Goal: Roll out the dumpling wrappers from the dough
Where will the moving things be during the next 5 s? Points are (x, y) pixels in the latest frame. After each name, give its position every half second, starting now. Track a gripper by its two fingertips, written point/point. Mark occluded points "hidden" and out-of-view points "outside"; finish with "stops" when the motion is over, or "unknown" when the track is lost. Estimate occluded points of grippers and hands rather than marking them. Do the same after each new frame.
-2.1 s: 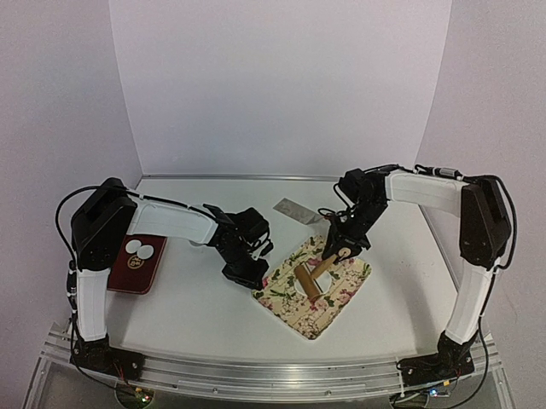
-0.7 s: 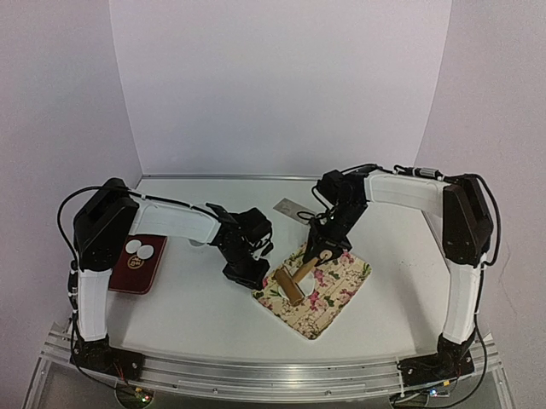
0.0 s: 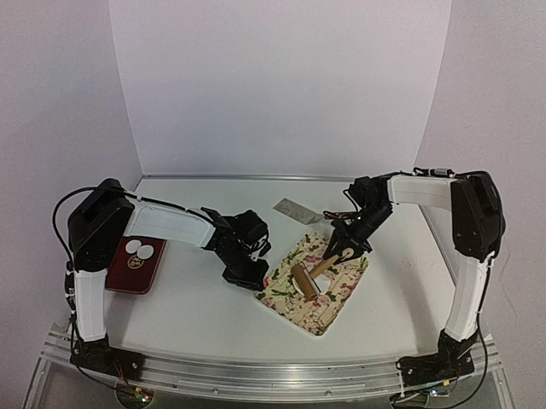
wooden dough roller: (319, 273) (328, 272) (348, 262) (362, 249) (344, 250) (327, 252) (320, 256) (320, 256) (316, 256) (311, 258) (297, 274)
floral cutting board: (311, 282) (311, 282) (311, 281) (310, 277) (306, 271) (303, 267) stops
flattened white dough: (311, 284) (319, 281) (327, 277) (328, 271) (322, 264) (317, 259) (317, 257) (316, 257) (314, 257) (310, 258) (306, 260)
left gripper: (264, 288)/(261, 291) (264, 288)/(261, 291) (263, 285)/(260, 288) (262, 281)/(259, 284) (260, 278)/(257, 281) stops
right gripper: (324, 259)/(334, 264) (332, 259)/(342, 265) (352, 248)/(362, 254) (364, 235)/(374, 240) (344, 236)/(354, 239) (325, 240)/(335, 241) (317, 243)/(327, 244) (316, 243)/(326, 244) (312, 246)/(322, 245) (306, 248)/(316, 248) (293, 261)/(303, 261)

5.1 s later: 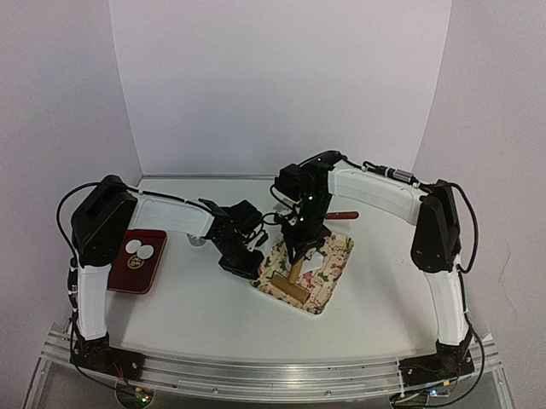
wooden dough roller: (295, 277) (309, 262) (322, 247) (319, 248) (319, 252) (330, 252) (323, 255) (321, 257) (334, 255) (312, 260) (334, 258)
right gripper: (291, 263)/(301, 263) (307, 247)/(317, 250) (323, 232)/(334, 236) (323, 234)/(333, 240) (324, 240)/(333, 247) (336, 241)/(344, 248) (329, 244)/(338, 251) (327, 245)/(337, 252) (341, 245)/(350, 251) (317, 248)/(326, 255) (341, 247)/(350, 254)

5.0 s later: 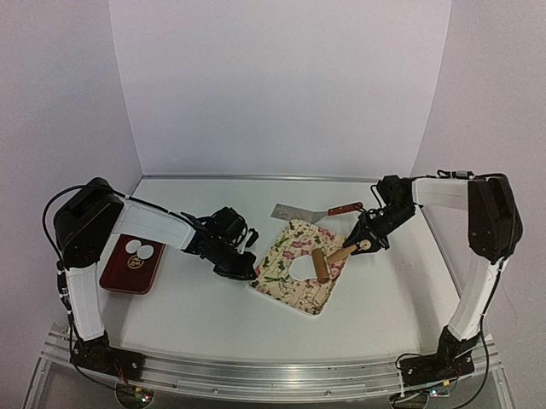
wooden dough roller: (336, 257) (319, 260) (312, 262) (329, 259) (331, 259) (332, 259) (325, 260) (301, 266) (329, 259) (334, 258) (341, 256)
flattened white dough: (306, 268) (305, 269) (302, 269) (302, 269) (302, 269) (301, 269) (299, 270) (295, 270) (299, 270) (301, 268) (306, 267)
right gripper: (343, 247)/(352, 254) (325, 248)/(334, 255) (318, 250)/(328, 256) (336, 247)/(345, 255) (337, 247)/(346, 255) (339, 247)/(347, 255) (331, 247)/(340, 255) (305, 253)/(314, 260) (335, 247)/(345, 255) (340, 246)/(350, 254) (347, 244)/(356, 251)

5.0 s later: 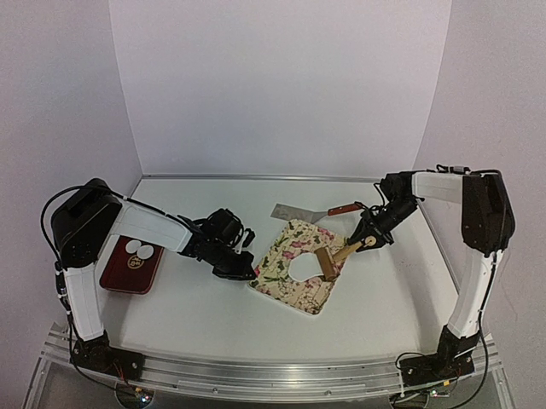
wooden dough roller: (341, 256) (349, 250) (363, 244) (379, 241) (375, 252) (371, 255) (370, 260) (366, 260) stops
floral cutting board: (300, 267) (300, 267) (299, 269) (290, 265) stops
flattened white dough: (306, 267) (312, 263) (318, 261) (308, 257) stops
metal ring cutter: hidden hidden hidden (197, 236) (197, 236) (197, 236) (197, 236) (197, 236) (201, 235) (217, 235) (243, 240)
left gripper: (256, 276)/(253, 279) (256, 276)/(253, 279) (254, 276)/(252, 279) (243, 241)/(225, 246) (208, 205)/(187, 217) (191, 209)/(172, 222) (193, 225)/(176, 235) (196, 231)/(185, 238) (198, 232)/(193, 236) (213, 233)/(209, 236) (238, 239)/(234, 242)
right gripper: (347, 244)/(356, 251) (354, 238)/(364, 246) (369, 232)/(377, 239) (384, 229)/(392, 236) (380, 241)/(388, 249) (378, 247)/(390, 256) (385, 251)/(406, 263) (391, 242)/(413, 253) (382, 235)/(405, 246) (336, 221)/(356, 229) (279, 226)/(296, 231)

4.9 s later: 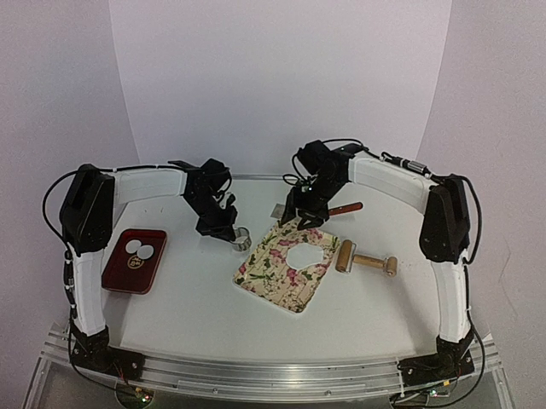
metal ring cutter: (241, 239) (259, 249) (269, 254) (277, 254) (300, 253) stops
left gripper: (235, 238)/(232, 241) (254, 248)/(250, 251) (264, 252)/(259, 255) (269, 249)/(258, 251) (277, 238)/(257, 240) (277, 234)/(258, 236) (280, 231)/(262, 235) (286, 236)/(271, 241) (293, 244)/(282, 249) (295, 245)/(287, 250) (295, 247)/(289, 251)
right gripper: (280, 225)/(298, 229) (271, 235)/(286, 240) (270, 251)/(281, 254) (283, 252)/(287, 256) (308, 249)/(312, 252) stops

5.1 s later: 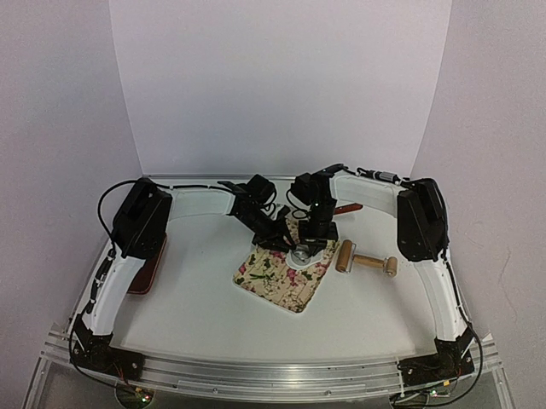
left gripper: (295, 248)/(289, 251) (295, 248)/(289, 251) (293, 249)/(288, 252) (293, 250)/(288, 252) (291, 246)/(282, 249) (288, 242)/(275, 245) (284, 238)/(270, 242) (281, 238)/(271, 241) (279, 255)/(271, 259) (283, 257)/(275, 262) (283, 257)/(278, 261)

